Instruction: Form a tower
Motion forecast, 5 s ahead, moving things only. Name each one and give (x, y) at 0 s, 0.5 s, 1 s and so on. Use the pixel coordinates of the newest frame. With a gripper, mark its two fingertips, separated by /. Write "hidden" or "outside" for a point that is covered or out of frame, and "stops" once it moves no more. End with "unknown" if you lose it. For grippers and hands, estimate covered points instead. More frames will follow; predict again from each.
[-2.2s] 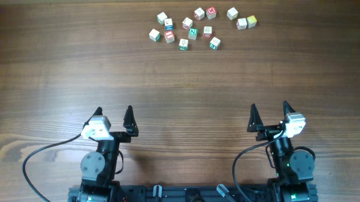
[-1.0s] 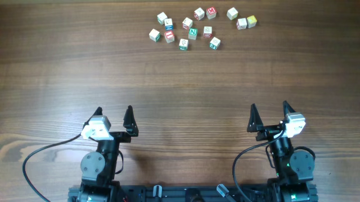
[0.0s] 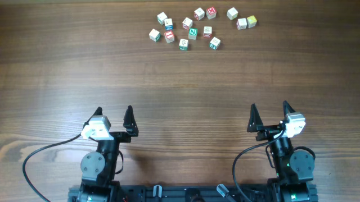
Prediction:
robot's left gripper: (101, 107)/(130, 106) (99, 103)/(129, 103) (98, 86)/(129, 85) (101, 74)/(132, 71) (108, 74)/(138, 72) (124, 78)/(152, 79) (136, 45)/(164, 44) (133, 34)/(162, 33) (132, 40)/(161, 38) (135, 26)/(164, 24) (135, 25)/(160, 21)

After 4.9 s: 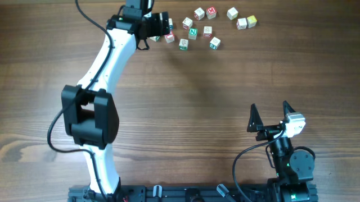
robot's left gripper: (140, 26)/(166, 23) (139, 28)/(162, 26) (148, 33)/(161, 32) (147, 34)/(154, 33) (162, 46)/(170, 46) (188, 75)/(194, 76) (184, 78)/(192, 78) (186, 80)/(196, 81) stops

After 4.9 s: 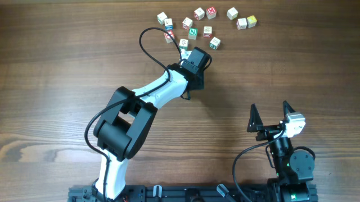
robot's left gripper: (187, 80)/(196, 80) (184, 79)/(200, 79) (177, 30)/(205, 30) (155, 23)/(179, 19) (160, 40)/(182, 35) (163, 39)/(173, 36) (158, 42)/(164, 41) (182, 49)/(188, 50) (185, 77)/(191, 77) (188, 75)/(193, 75) (195, 74)/(201, 74)

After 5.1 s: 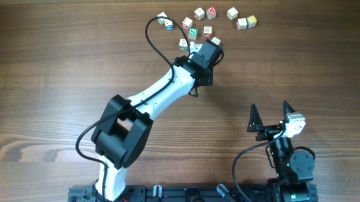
robot's left gripper: (196, 75)/(202, 75) (196, 73)/(202, 73) (193, 74)/(198, 74) (192, 74)/(197, 74) (189, 74)/(194, 74) (188, 75)/(194, 75) (188, 75)/(194, 75) (187, 75)/(196, 75) (180, 75)/(203, 75) (184, 75)/(203, 78) (185, 77)/(201, 79)

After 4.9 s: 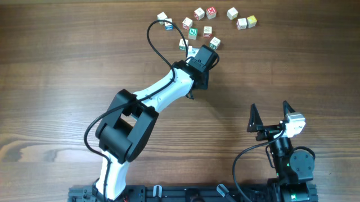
robot's left gripper: (185, 76)/(201, 78) (186, 78)/(199, 79) (188, 78)/(198, 79) (186, 78)/(199, 79) (178, 79)/(203, 82) (138, 64)/(168, 55) (110, 87)/(135, 69) (110, 89)/(135, 71) stops
robot's right gripper: (253, 105)/(283, 101) (253, 105)/(283, 102) (253, 105)/(283, 101) (253, 105)/(283, 101) (253, 105)/(283, 101) (253, 105)/(283, 102) (253, 105)/(283, 102) (254, 104)/(281, 102) (267, 99)/(268, 100) (274, 81)/(283, 80) (230, 17)/(251, 28)

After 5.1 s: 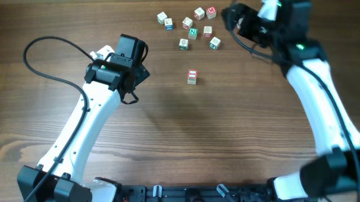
robot's right gripper: (220, 13)/(242, 22) (201, 21)/(222, 26) (201, 19)/(221, 20) (200, 32)/(215, 32) (204, 31)/(215, 31) (205, 30)/(212, 30) (200, 10)/(217, 9) (202, 31)/(211, 31) (207, 30)/(213, 30) (200, 31)/(208, 31) (188, 67)/(195, 68)

